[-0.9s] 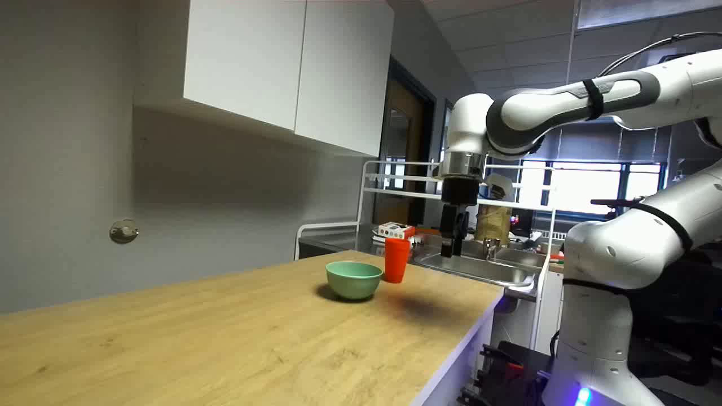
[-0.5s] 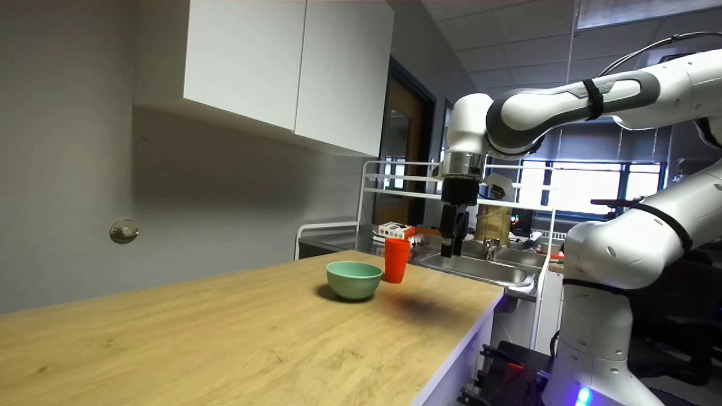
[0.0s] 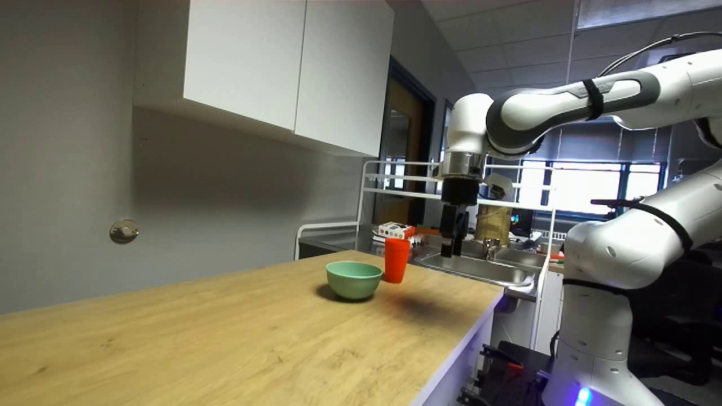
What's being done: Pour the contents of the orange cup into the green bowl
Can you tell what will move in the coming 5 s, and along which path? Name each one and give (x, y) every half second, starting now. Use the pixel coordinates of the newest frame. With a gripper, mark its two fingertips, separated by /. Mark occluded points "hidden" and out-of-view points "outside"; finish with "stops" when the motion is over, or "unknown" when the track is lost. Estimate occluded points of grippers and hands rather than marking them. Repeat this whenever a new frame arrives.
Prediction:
orange cup: (396, 259) (396, 259) (396, 259) (396, 259) (396, 259) (396, 259) (396, 259) (395, 259) (388, 253) (377, 245) (368, 246)
gripper: (455, 254)/(446, 255) (452, 250)/(442, 251) (442, 230)/(428, 230) (433, 221)/(415, 217) (424, 230)/(405, 226) (423, 240)/(403, 237) (415, 250)/(399, 247) (407, 253)/(402, 253) (399, 249)/(398, 249) (388, 235)/(387, 235) (377, 236)/(376, 237)

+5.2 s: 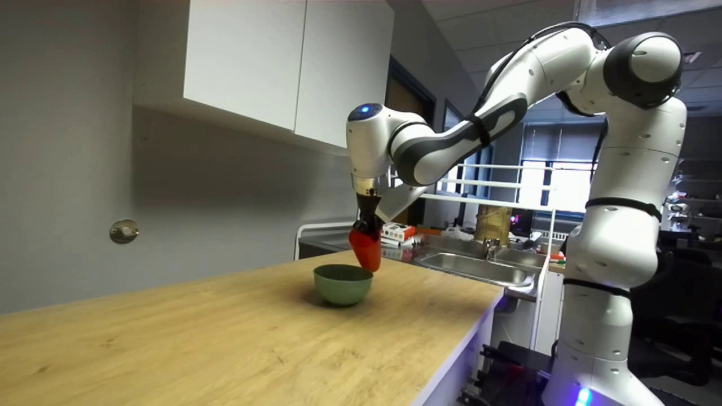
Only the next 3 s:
orange cup: (365, 247) (365, 231) (361, 222) hidden hidden hidden hidden
gripper: (376, 236)/(375, 237) (377, 220)/(376, 221) (371, 208)/(370, 209) (367, 193)/(367, 194) (368, 190)/(367, 191) (369, 181)/(368, 182) (366, 171)/(366, 172)

